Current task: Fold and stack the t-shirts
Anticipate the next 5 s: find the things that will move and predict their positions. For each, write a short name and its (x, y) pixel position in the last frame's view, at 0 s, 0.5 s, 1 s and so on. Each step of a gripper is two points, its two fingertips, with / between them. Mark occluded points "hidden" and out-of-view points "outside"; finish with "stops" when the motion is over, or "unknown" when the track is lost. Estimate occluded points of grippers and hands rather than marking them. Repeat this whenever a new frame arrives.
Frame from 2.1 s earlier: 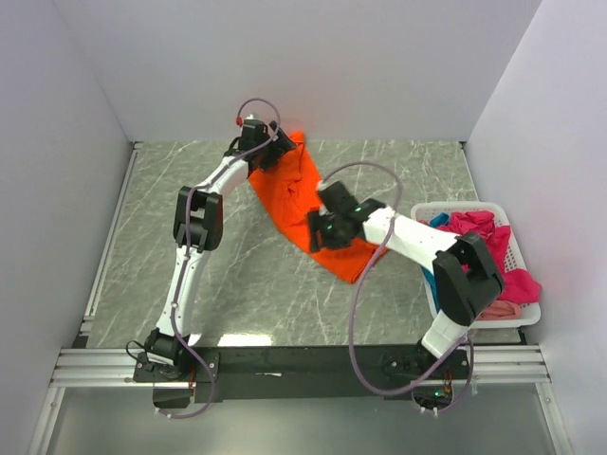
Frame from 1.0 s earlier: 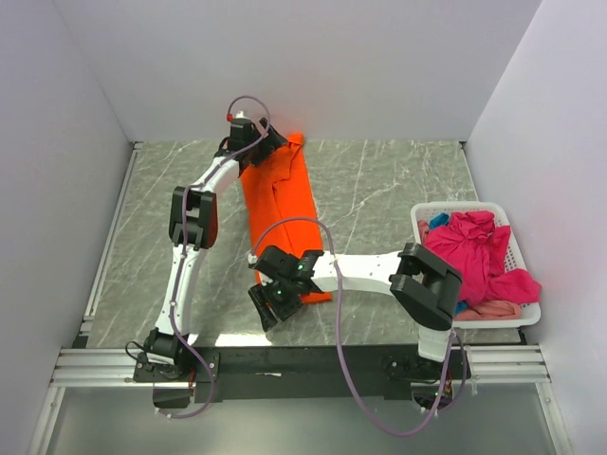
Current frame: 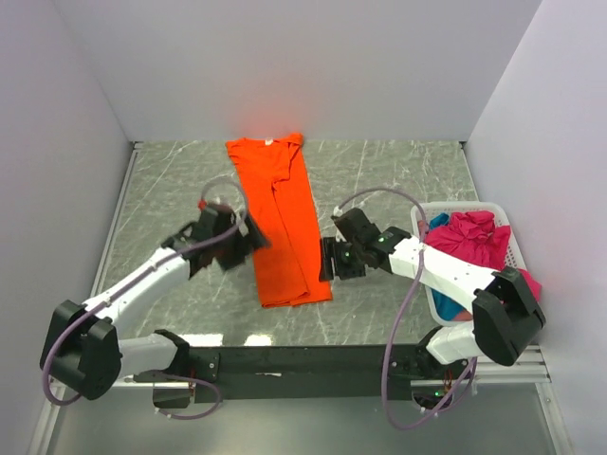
orange t-shirt: (282, 219) (282, 219) (281, 220) (279, 227) (277, 232) (277, 215) (277, 209) stops
robot's left gripper: (245, 259)/(270, 243) (256, 302)/(276, 290) (261, 305)/(270, 299) (263, 311)/(263, 311) (254, 315)/(254, 315) (254, 261)/(254, 261) (252, 226)/(252, 226) (249, 221)/(249, 221) (232, 204)/(256, 186) (221, 249)/(246, 230) (210, 270)/(236, 250)
robot's right gripper: (320, 279)/(338, 277) (320, 291)/(335, 291) (317, 296)/(329, 297) (322, 306)/(322, 306) (315, 310)/(315, 310) (308, 246)/(308, 246) (304, 215)/(304, 215) (300, 211)/(300, 211) (294, 190)/(306, 193) (279, 218)/(298, 219) (255, 221)/(275, 220)

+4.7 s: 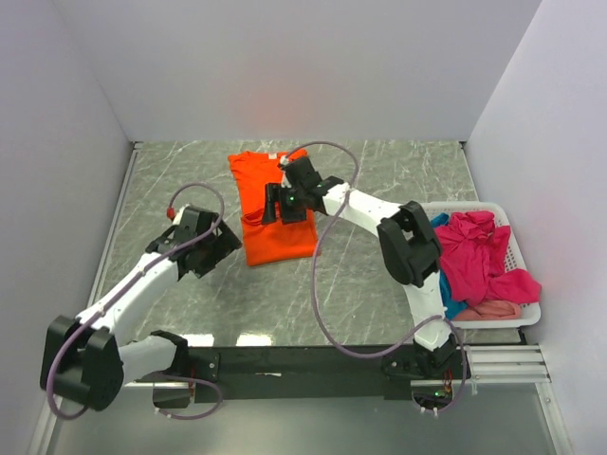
orange t-shirt: (275, 206) (275, 206) (275, 206) (275, 206) (275, 206) (275, 218) (276, 230) (278, 229) (275, 226) (272, 233) (274, 243)
robot's left gripper: (214, 265)/(239, 245) (209, 271)/(235, 250) (215, 266)/(240, 247) (236, 266)/(255, 254) (252, 260)/(252, 260) (253, 261)/(253, 261) (246, 285)/(246, 285) (249, 243)/(249, 243) (243, 251)/(243, 251) (237, 263)/(237, 263) (234, 272)/(234, 272)
robot's right gripper: (263, 223)/(282, 222) (253, 218)/(273, 218) (253, 190)/(274, 192) (306, 230)/(324, 233) (309, 252)/(317, 254) (313, 255)/(313, 255) (317, 280)/(317, 280) (322, 229)/(322, 229) (297, 267)/(304, 264) (286, 301)/(294, 291) (292, 300)/(292, 300)

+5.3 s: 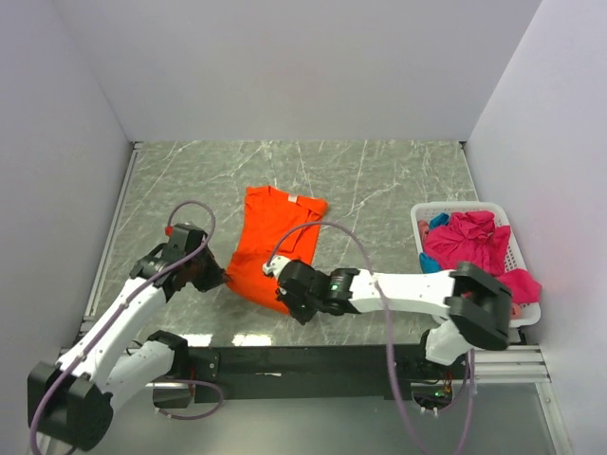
orange t-shirt: (275, 248) (275, 236) (280, 227) (281, 223) (282, 223) (282, 223) (282, 223) (285, 216) (348, 197) (402, 180) (420, 176)
robot's left gripper: (228, 277)/(228, 277) (234, 232)/(234, 232) (245, 196)/(245, 196) (252, 186)/(253, 185) (238, 197)/(262, 181) (227, 226)/(250, 208) (226, 225)/(251, 208) (230, 218)/(255, 203) (220, 214)/(246, 199) (216, 212)/(242, 197) (208, 205)/(235, 189)
robot's right gripper: (293, 313)/(293, 313) (305, 260)/(305, 260) (314, 219)/(314, 219) (314, 202)/(314, 202) (309, 209)/(333, 213) (308, 220)/(327, 223) (306, 226)/(323, 228) (316, 216)/(316, 216) (377, 188)/(377, 188) (432, 167)/(432, 167) (443, 161)/(464, 156)

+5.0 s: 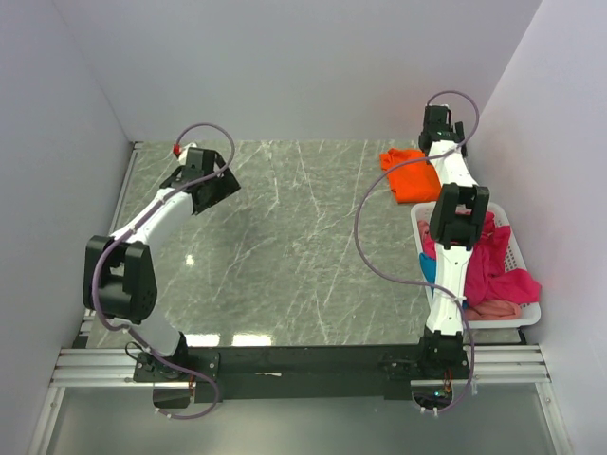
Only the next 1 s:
robot's left gripper: (208, 204)/(235, 188) (196, 194)/(221, 173) (192, 222)/(219, 200)
robot's right gripper: (442, 160)/(464, 155) (417, 147)/(444, 155) (375, 233)/(398, 242)

